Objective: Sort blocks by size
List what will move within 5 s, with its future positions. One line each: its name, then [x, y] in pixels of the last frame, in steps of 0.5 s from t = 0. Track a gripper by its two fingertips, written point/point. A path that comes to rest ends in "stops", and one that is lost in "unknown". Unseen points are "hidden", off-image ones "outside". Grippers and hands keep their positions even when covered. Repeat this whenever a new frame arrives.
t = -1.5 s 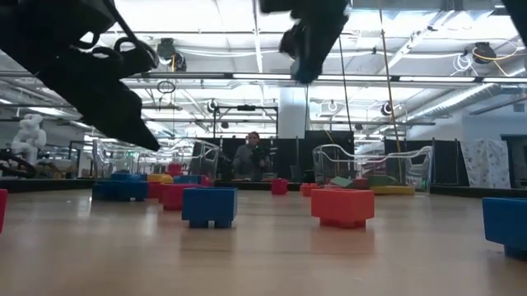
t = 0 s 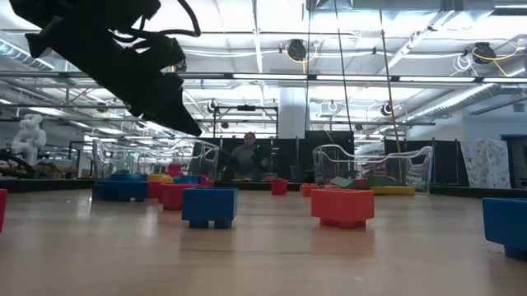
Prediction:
small red block: [278, 187] [278, 187] [278, 187] [278, 187] [278, 187] [278, 187] [278, 187] [278, 187] [279, 187] [301, 157] [329, 109]
robot's left gripper: [193, 130]/[201, 132] [194, 136]/[202, 139] [232, 122]/[238, 121] [265, 146]/[275, 145] [280, 174]/[292, 174] [278, 177]/[291, 177] [277, 163]/[289, 165] [273, 179]/[286, 182] [277, 181]/[282, 181] [290, 176]/[294, 175] [324, 104]/[325, 98]
robot's right gripper: outside outside [489, 20]/[491, 53] [435, 23]/[446, 50] [429, 25]/[441, 50] [428, 24]/[440, 49] [427, 28]/[437, 50] [427, 28]/[437, 50] [423, 25]/[434, 48] [404, 46]/[417, 62] [386, 62]/[386, 67]

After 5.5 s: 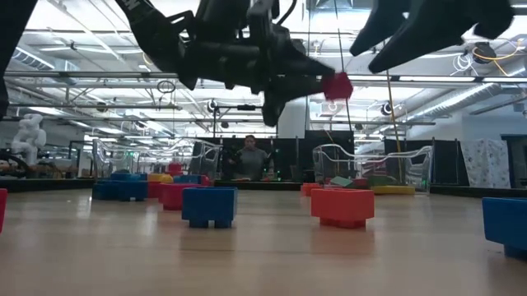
small red block: [337, 86] [342, 62] [342, 59] [358, 63] [416, 63] hidden hidden hidden hidden hidden hidden
robot's left gripper: [331, 83]/[332, 72] [336, 62]/[336, 48] [337, 60]/[337, 45] [337, 64]/[337, 42] [333, 69]/[332, 39] [312, 139]/[322, 135] [303, 154]/[314, 155] [295, 156]/[308, 154] [301, 177]/[316, 178] [308, 185]/[320, 190] [310, 196]/[318, 198]
robot's right gripper: [370, 70]/[353, 55] [352, 74]/[338, 56] [342, 67]/[332, 57] [344, 67]/[339, 62] [445, 55]/[431, 56] outside outside outside outside outside outside

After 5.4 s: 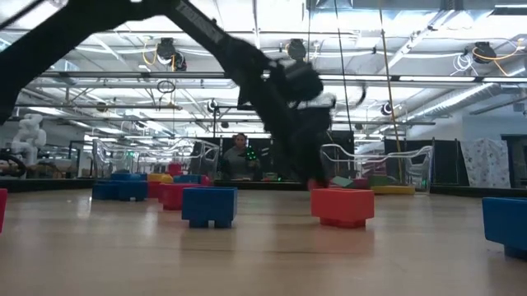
orange block: [319, 184] [370, 104] [398, 60] [405, 49] [409, 43] [414, 37] [429, 43] hidden hidden hidden hidden
robot's left gripper: [320, 184]/[326, 181] [378, 104]/[376, 86] [414, 56]/[412, 29] [416, 51]/[414, 24] [417, 48]/[416, 19] [425, 39]/[426, 10] [423, 49]/[424, 11] [391, 99]/[395, 72] [347, 93]/[348, 74] [258, 108]/[260, 97] [187, 157]/[187, 156]
robot's right gripper: outside [446, 75]/[425, 70] [419, 67]/[392, 57] [405, 68]/[390, 57] [408, 58]/[392, 47] [400, 45]/[391, 39] [407, 49]/[399, 45] outside outside outside outside

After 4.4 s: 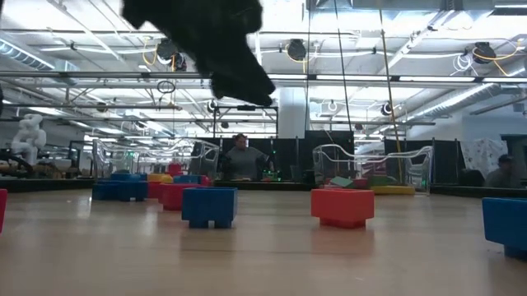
blue block: hidden hidden hidden hidden hidden [204, 181] [252, 126] [287, 67] [293, 45] [340, 46] [387, 46]
robot's left gripper: [272, 104]/[274, 91] [201, 147]/[201, 144] [171, 177]/[164, 182] [187, 173]/[179, 176] [188, 197]/[183, 203] [199, 198]/[198, 200] [264, 134]/[262, 122] [298, 76]/[295, 59] [307, 53]/[303, 33] [308, 50]/[305, 29] [272, 102]/[265, 68]
robot's right gripper: outside outside outside outside outside outside [399, 38]/[384, 37] [317, 47]/[305, 35] [305, 52]/[292, 38] [296, 50]/[290, 43] [359, 54]/[351, 52]

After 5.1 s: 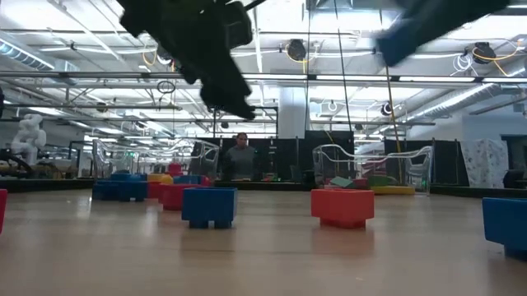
red block: [153, 190] [153, 190] [153, 190] [153, 190] [152, 191] [150, 191] [173, 167] [226, 114] [249, 90] [268, 76] [293, 75]
blue block: [132, 191] [132, 191] [132, 191] [132, 191] [128, 191] [124, 191] stops
robot's left gripper: [252, 118]/[247, 96] [176, 165]/[180, 168] [160, 175]/[167, 181] [156, 176]/[162, 183] [143, 177]/[153, 186] [137, 191]/[150, 198] [169, 189]/[173, 189] [226, 127]/[224, 110] [255, 102]/[251, 80] [275, 92]/[270, 69] [278, 96]/[272, 65]
robot's right gripper: [394, 48]/[384, 48] outside outside outside outside outside outside/[515, 57] [358, 22]/[349, 22] [273, 77]/[265, 59] [264, 89]/[255, 73] [262, 86]/[259, 80]

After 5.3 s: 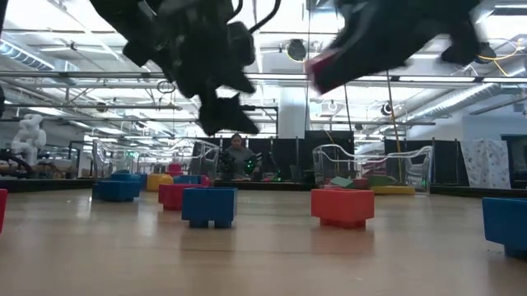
blue block: [108, 191] [108, 191] [108, 191] [107, 191] [97, 192] [77, 193] [66, 193] [63, 193] [119, 155] [189, 107] [266, 72]
robot's left gripper: [256, 132]/[252, 95] [185, 136]/[185, 131] [149, 139]/[146, 143] [132, 144]/[133, 151] [115, 170]/[96, 186] [114, 162]/[67, 170] [90, 179]/[47, 187] [78, 200]/[48, 205] [103, 179]/[84, 174] [198, 115]/[183, 97] [281, 87]/[266, 62]
robot's right gripper: [311, 82]/[308, 78] outside outside outside outside outside outside outside outside outside/[348, 11] [329, 47]/[306, 38]

